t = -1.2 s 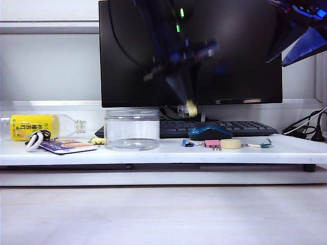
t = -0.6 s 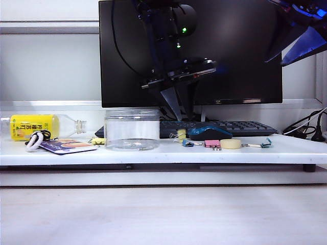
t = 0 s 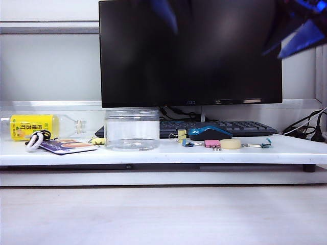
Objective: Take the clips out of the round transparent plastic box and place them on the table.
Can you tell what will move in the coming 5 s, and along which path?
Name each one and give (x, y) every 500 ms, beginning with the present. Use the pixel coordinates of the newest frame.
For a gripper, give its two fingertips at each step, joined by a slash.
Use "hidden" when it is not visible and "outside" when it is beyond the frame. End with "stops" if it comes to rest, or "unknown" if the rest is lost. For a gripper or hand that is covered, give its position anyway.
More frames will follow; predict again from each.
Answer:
robot's left gripper: (177, 25)/(194, 17) outside outside outside outside outside outside (17, 7)/(18, 6) (14, 60)/(15, 60) (14, 97)/(15, 97) (22, 122)/(22, 123)
robot's right gripper: (261, 51)/(277, 58) outside outside outside outside outside outside outside outside outside outside

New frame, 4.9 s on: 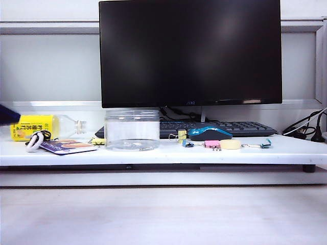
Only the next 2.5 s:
robot's left gripper: (20, 121)/(21, 121) (22, 123)/(22, 123) (22, 123)/(22, 123) (7, 123)/(8, 124) outside outside

